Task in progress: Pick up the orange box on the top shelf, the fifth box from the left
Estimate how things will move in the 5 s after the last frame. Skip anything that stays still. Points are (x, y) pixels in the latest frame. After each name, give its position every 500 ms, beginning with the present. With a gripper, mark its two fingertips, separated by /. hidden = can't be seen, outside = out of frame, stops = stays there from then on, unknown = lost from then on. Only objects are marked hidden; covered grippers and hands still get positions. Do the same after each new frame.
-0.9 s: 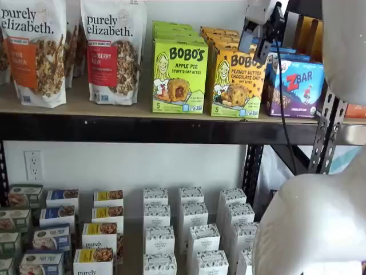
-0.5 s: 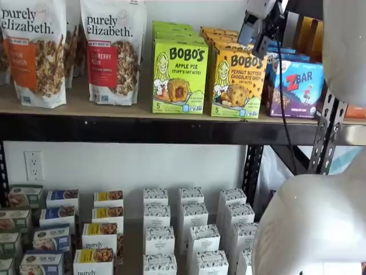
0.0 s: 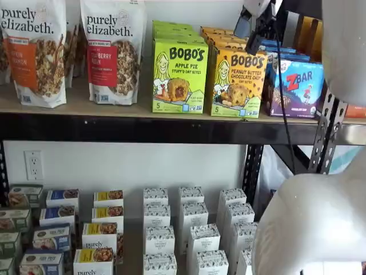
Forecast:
robot gripper: (239, 37)/(250, 53) (237, 36)/(246, 54) (240, 42)/(250, 60) (243, 48)/(254, 66) (245, 53)/(256, 72) (244, 57)/(255, 76) (244, 59)/(254, 79) (245, 62)/(253, 79) (247, 66)/(252, 79) stops

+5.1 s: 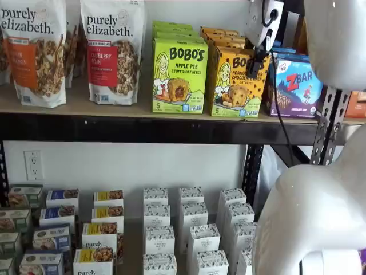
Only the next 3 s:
orange Bobo's peanut butter chocolate chip box: (238, 82) (238, 82) (239, 82) (241, 78) (245, 71) (254, 75) (263, 81)
robot gripper: (248, 68)/(251, 78) (248, 68)/(251, 78) (248, 67)/(252, 78) (251, 63)/(254, 73) (256, 55)/(260, 65) (265, 58)/(270, 68) (276, 64)/(280, 74)

